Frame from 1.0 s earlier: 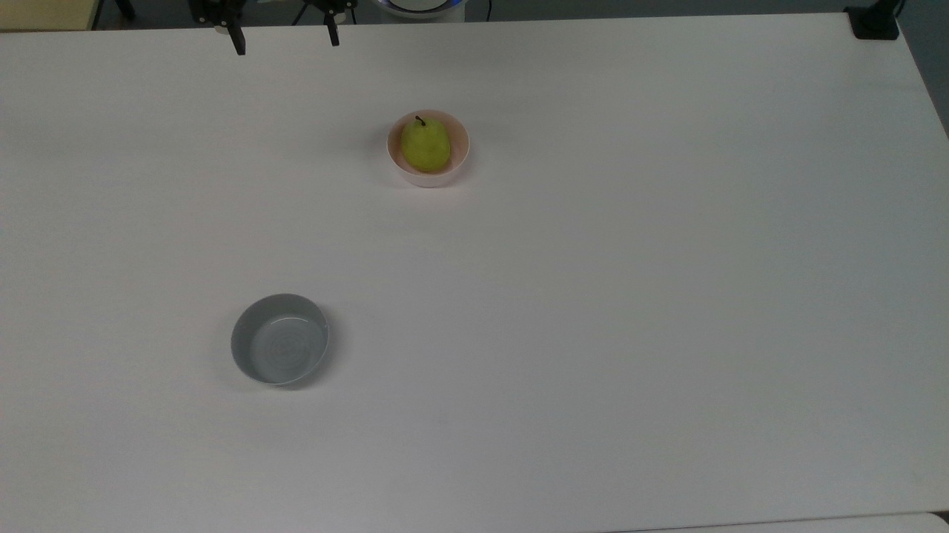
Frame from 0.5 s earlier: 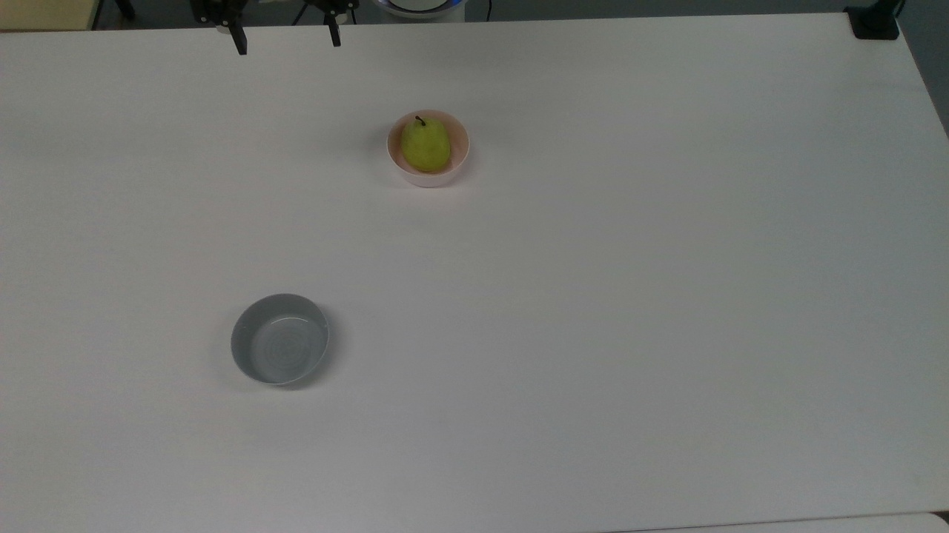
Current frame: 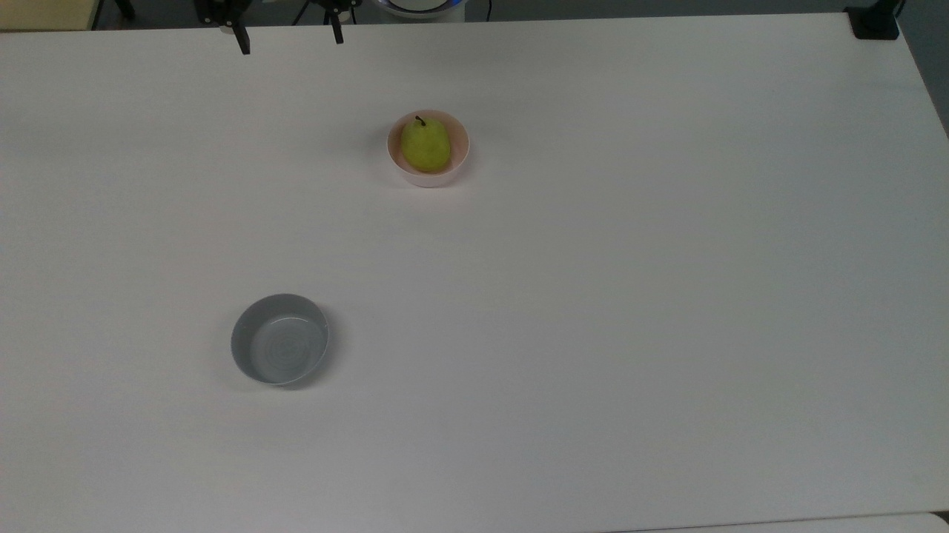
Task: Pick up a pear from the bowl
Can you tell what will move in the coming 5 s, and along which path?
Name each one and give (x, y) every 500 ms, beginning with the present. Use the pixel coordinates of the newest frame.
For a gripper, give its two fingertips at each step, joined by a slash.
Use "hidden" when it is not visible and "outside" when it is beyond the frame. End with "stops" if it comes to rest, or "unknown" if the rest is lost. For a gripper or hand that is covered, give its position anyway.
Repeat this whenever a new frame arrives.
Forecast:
green pear: (426, 145) (426, 145) (426, 145) (426, 145) (426, 145) (428, 146) (433, 124) (394, 59) (321, 32) (221, 70) (161, 142)
gripper: (251, 49)/(335, 39) (290, 58)/(360, 25) (347, 66)/(410, 31) (386, 108)/(447, 84) (392, 132)/(448, 110) (413, 143)/(442, 133) (425, 124)/(456, 115) (380, 48)/(418, 41) (295, 13)/(338, 8) (203, 55)/(247, 48) (130, 130)/(171, 127)

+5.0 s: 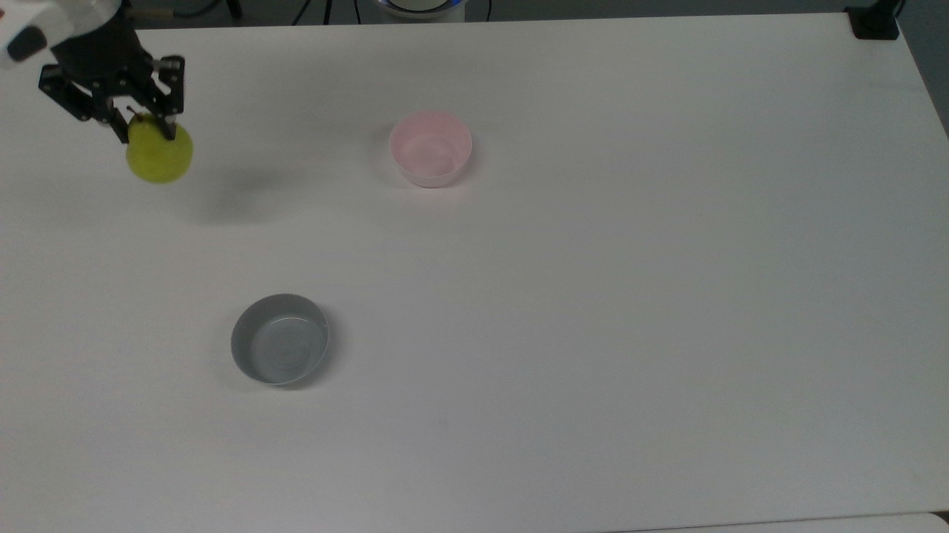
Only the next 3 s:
green pear: (159, 148) (150, 209) (156, 221) stops
gripper: (129, 136)/(169, 133) (120, 199)/(155, 200) (128, 211)/(162, 212) (86, 189)/(157, 194) (111, 111)/(189, 120) (173, 14)/(257, 23) outside

